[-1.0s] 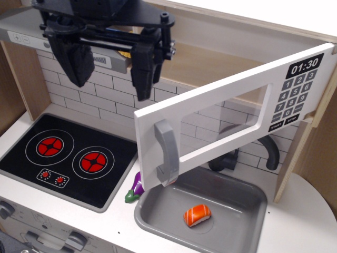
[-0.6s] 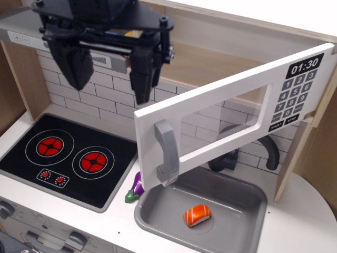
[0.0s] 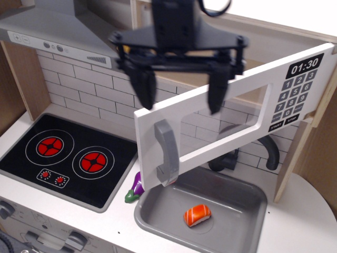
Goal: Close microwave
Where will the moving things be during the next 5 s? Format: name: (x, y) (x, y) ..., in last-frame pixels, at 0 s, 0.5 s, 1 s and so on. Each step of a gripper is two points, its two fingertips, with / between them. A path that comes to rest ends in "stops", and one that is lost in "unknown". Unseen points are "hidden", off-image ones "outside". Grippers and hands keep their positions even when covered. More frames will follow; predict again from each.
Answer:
white microwave door: (234, 113) (234, 113) (234, 113) (226, 100) (222, 85) (224, 76) (226, 66) (228, 62) (231, 58) stops
black robot gripper: (149, 109)/(214, 114) (197, 149)/(261, 152) (207, 176)/(262, 175) (182, 169)/(231, 169) (166, 152)/(210, 157) (163, 141)/(204, 144) (160, 130)/(199, 131) (159, 124)/(196, 124) (158, 118)/(193, 117) (133, 144)/(172, 144) (108, 171)/(150, 172)

